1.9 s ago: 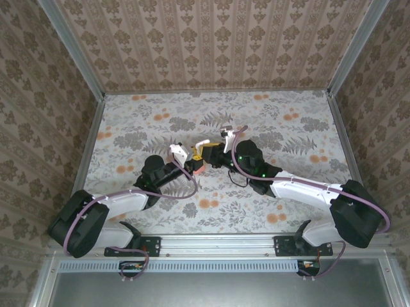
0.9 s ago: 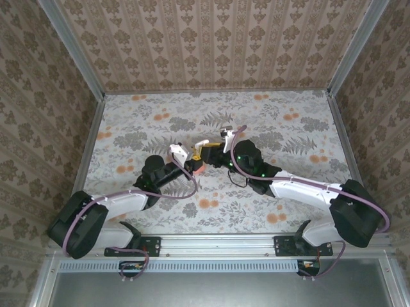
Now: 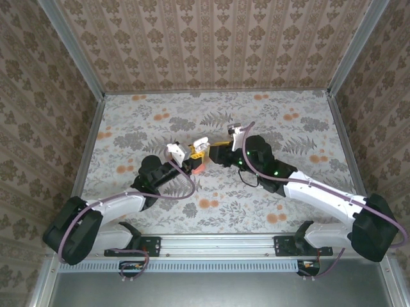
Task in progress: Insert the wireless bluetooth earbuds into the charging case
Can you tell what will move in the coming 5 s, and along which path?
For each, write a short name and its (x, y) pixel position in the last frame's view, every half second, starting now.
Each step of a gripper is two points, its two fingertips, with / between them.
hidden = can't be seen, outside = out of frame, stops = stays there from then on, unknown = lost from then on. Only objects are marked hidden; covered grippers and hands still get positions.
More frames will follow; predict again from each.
white earbud charging case: (201, 145) (198, 150) (195, 153) (193, 153) (192, 159) stops
white earbud: (199, 148) (196, 154) (193, 157) (192, 157) (191, 162) stops
robot's left gripper: (201, 149)/(204, 152) (198, 155)/(201, 158) (194, 157)/(197, 160) (191, 158)/(194, 161) (190, 162)/(192, 166) (189, 161)/(192, 165) stops
robot's right gripper: (209, 147)/(216, 145) (227, 150)/(234, 147) (255, 166)/(264, 164) (255, 167)/(264, 172) (256, 171)/(263, 180) (263, 184)/(268, 195) (263, 182)/(268, 191) (263, 182)/(267, 190) (262, 182)/(266, 190) (263, 184)/(265, 190) (260, 175)/(262, 180)

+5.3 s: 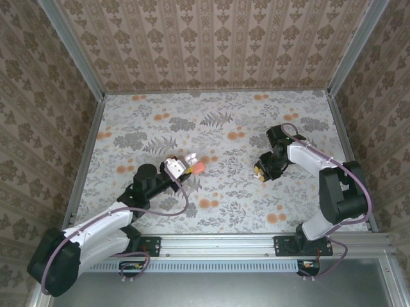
white earbud charging case: (191, 159) (191, 157) (190, 155) (192, 154) (194, 154) (197, 154) (201, 154) stops
white earbud: (190, 162) (190, 160) (189, 158) (190, 157) (192, 157) (195, 156) (197, 156) stops
white earbud: (258, 175) (252, 170) (247, 166) hidden hidden hidden hidden (206, 153) stops
robot's left gripper: (189, 163)/(191, 166) (190, 163)/(193, 166) (188, 159)/(191, 162) (190, 159)/(193, 162) (192, 159)/(194, 161) (196, 158)/(198, 160) (201, 157)/(202, 160) stops
robot's right gripper: (257, 173)/(261, 178) (257, 168)/(260, 172) (248, 163)/(253, 166) (238, 155)/(243, 157) (233, 150)/(237, 151) (221, 150)/(226, 150) (211, 149)/(216, 147) (209, 149)/(214, 146) stops

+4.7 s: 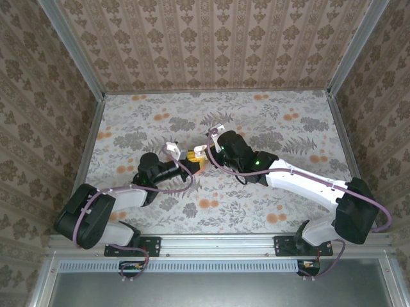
robot's right gripper: (208, 149)/(213, 146) (206, 150)/(211, 147) (204, 152)/(210, 148) (202, 153)/(211, 148) (202, 152)/(212, 147) (202, 152)/(212, 146) (201, 152)/(211, 146) (202, 149)/(213, 143) (201, 147)/(212, 141) (208, 141)/(218, 138) (206, 147)/(211, 147)

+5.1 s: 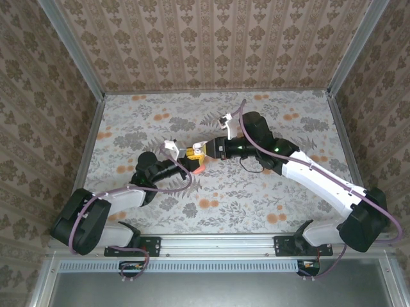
robot's right gripper: (203, 149)/(207, 148) (208, 145)/(214, 145) (205, 146)/(211, 147) (206, 147)/(211, 147) (207, 146)/(210, 146) (210, 143)/(213, 143) (214, 142)/(217, 139) (211, 145)/(214, 142) (208, 145)/(210, 142) (208, 146)/(210, 143) (206, 149)/(208, 145)

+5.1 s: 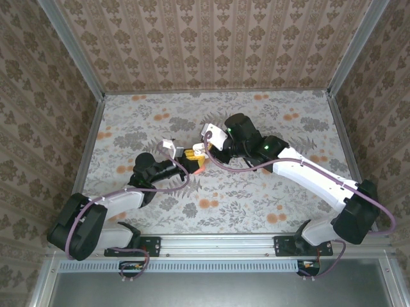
robot's right gripper: (206, 149)/(209, 144) (206, 151)/(210, 142) (212, 142)/(217, 136) (206, 145)/(211, 143) (203, 145)/(206, 144) (205, 145)/(213, 142) (203, 155)/(216, 149) (201, 158)/(214, 151) (202, 156)/(215, 149) (202, 153)/(215, 146) (202, 151)/(214, 144)

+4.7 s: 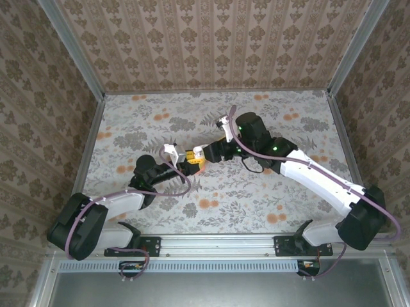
robot's right gripper: (203, 151)/(215, 144) (201, 150)/(213, 143) (199, 153)/(212, 147) (203, 151)/(213, 147) (202, 155)/(214, 151) (201, 155)/(213, 151) (209, 149)/(221, 145) (223, 145)/(234, 138) (226, 163)/(233, 142) (221, 171)/(224, 151) (214, 170)/(213, 153)

